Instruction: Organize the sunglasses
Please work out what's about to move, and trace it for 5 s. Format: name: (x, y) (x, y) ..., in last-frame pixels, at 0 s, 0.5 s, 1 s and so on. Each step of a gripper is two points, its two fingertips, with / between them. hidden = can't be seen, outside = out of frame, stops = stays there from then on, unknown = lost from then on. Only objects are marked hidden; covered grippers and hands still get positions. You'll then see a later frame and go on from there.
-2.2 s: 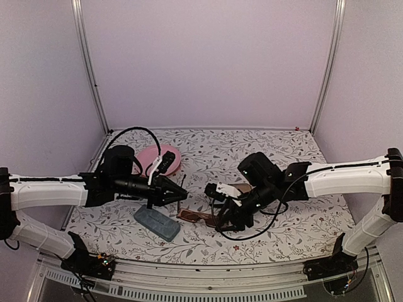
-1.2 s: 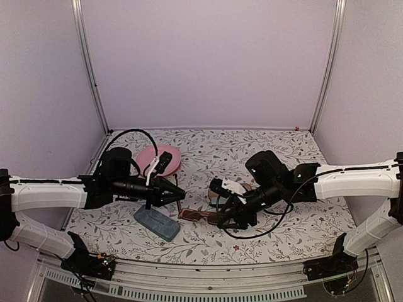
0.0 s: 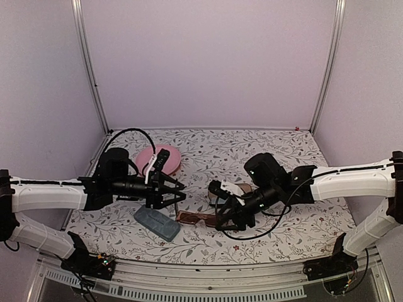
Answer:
brown sunglasses: (201, 218) (200, 217) (199, 217) (199, 217) (199, 217) (199, 217) (199, 217) (201, 209) (202, 201) stops
robot's left gripper: (183, 187)/(185, 196) (170, 185)/(172, 198) (169, 179)/(171, 183) (175, 185)/(177, 189) (183, 186)/(185, 190) (192, 198)/(195, 203) (195, 198)/(199, 204) (184, 189)/(192, 201) (171, 193)/(181, 192) (181, 198)/(187, 192) (186, 199)/(190, 193)
robot's right gripper: (216, 228)/(218, 218) (216, 228)/(217, 218) (214, 227)/(216, 217) (214, 227)/(216, 217) (214, 227)/(216, 217) (214, 226)/(216, 216) (214, 226)/(216, 216) (214, 220)/(218, 210) (213, 212)/(219, 201) (210, 213)/(215, 201) (210, 213)/(216, 202)

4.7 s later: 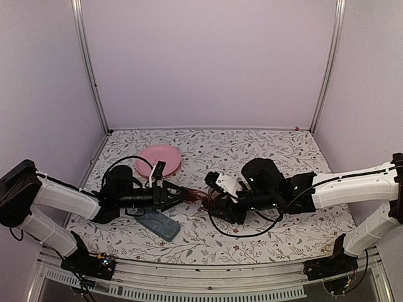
brown sunglasses: (201, 199) (201, 199) (201, 205) (201, 211) (202, 215) (202, 217) (203, 219) stops
robot's left gripper: (183, 199)/(188, 192) (187, 199)/(190, 193) (188, 198)/(190, 194) (185, 197)/(188, 193) (188, 191)/(192, 206) (193, 208)/(192, 231) (195, 213)/(193, 231) (195, 218)/(194, 229) (194, 218)/(193, 229) (192, 213)/(192, 225) (192, 214)/(193, 225)
robot's right gripper: (209, 213)/(215, 201) (210, 213)/(216, 202) (210, 216)/(216, 204) (211, 219)/(215, 207) (218, 226)/(220, 215) (222, 229)/(222, 216) (223, 229)/(222, 217) (223, 230)/(222, 216) (222, 231)/(223, 212) (227, 228)/(228, 206) (214, 210)/(219, 193)

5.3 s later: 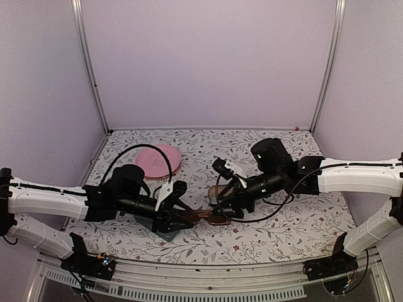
robot's right gripper: (213, 212)/(219, 198) (215, 217)/(218, 203) (216, 214)/(219, 200) (217, 222)/(222, 205) (218, 222)/(226, 204) (218, 224)/(225, 205) (218, 226)/(224, 207) (217, 227)/(224, 209) (216, 229)/(221, 213) (215, 227)/(218, 216) (215, 228)/(217, 217)

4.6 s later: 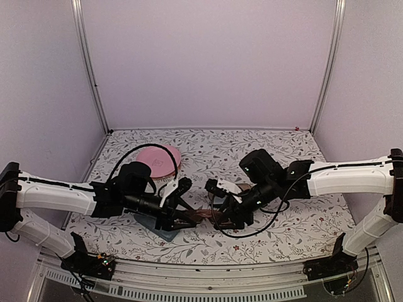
brown sunglasses: (207, 216) (206, 216) (203, 213) (197, 204) (193, 200) (193, 200) (193, 201) (194, 203) (195, 207) (197, 210) (206, 209)
open black glasses case with tan lining: (230, 196) (230, 196) (230, 196) (230, 196) (230, 196) (231, 196) (228, 198) (221, 202) stops
robot's left gripper: (195, 213)/(195, 223) (195, 214)/(195, 224) (195, 212)/(196, 222) (185, 202)/(188, 210) (181, 200)/(185, 208) (181, 200)/(184, 209) (181, 201)/(185, 209) (181, 202)/(185, 211) (183, 207)/(186, 215) (184, 209)/(187, 218) (191, 207)/(193, 216)
robot's right gripper: (215, 228)/(217, 217) (215, 228)/(217, 217) (214, 228)/(218, 212) (230, 215)/(241, 202) (246, 195)/(258, 193) (245, 202)/(253, 201) (238, 212)/(245, 210) (231, 218)/(238, 215) (231, 214)/(238, 209) (230, 205)/(238, 197) (228, 214)/(234, 202)

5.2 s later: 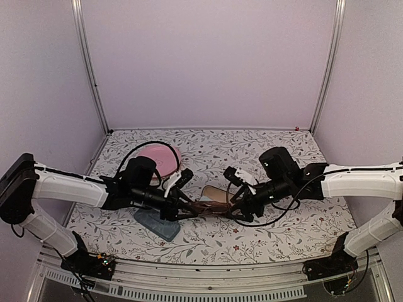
brown sunglasses: (211, 208) (212, 209) (213, 210) (214, 211) (214, 212) (218, 214) (228, 199) (225, 196) (220, 200) (219, 201) (219, 204)
robot's left gripper: (195, 207)/(197, 214) (197, 211)/(198, 213) (201, 215)/(201, 214) (202, 217)/(203, 215) (203, 217)/(203, 215) (203, 217)/(203, 215) (193, 201)/(195, 203) (184, 190)/(194, 193) (183, 192)/(194, 195) stops
robot's right gripper: (226, 216)/(231, 202) (218, 218)/(226, 198) (213, 220)/(218, 205) (215, 219)/(218, 209) (215, 218)/(218, 210) (219, 221)/(221, 213) (232, 204)/(236, 198) (226, 200)/(230, 197) (221, 205)/(224, 203) stops

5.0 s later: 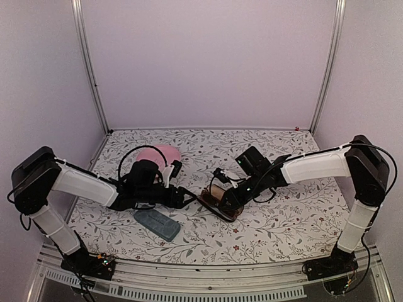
brown sunglasses: (219, 204) (218, 204) (217, 206) (215, 210) (214, 211) (214, 211) (214, 211) (213, 211) (212, 213) stops
open black glasses case with tan lining: (220, 203) (220, 203) (219, 204) (218, 205) (217, 206) (216, 206) (216, 207) (215, 208) (213, 210) stops
robot's left gripper: (184, 194)/(196, 198) (188, 195)/(198, 198) (193, 192)/(202, 194) (193, 192)/(201, 195) (194, 194)/(202, 196) (196, 196)/(203, 198) (195, 199)/(203, 202) (196, 199)/(204, 202) (196, 198)/(204, 201) (194, 195)/(202, 197) (189, 191)/(197, 194)
robot's right gripper: (219, 208)/(223, 206) (218, 208)/(222, 206) (217, 209)/(220, 208) (215, 213)/(218, 211) (212, 215)/(217, 212) (211, 215)/(219, 211) (211, 215)/(221, 209) (211, 215)/(224, 206) (209, 217)/(223, 207) (208, 214)/(223, 204) (208, 224)/(221, 211)

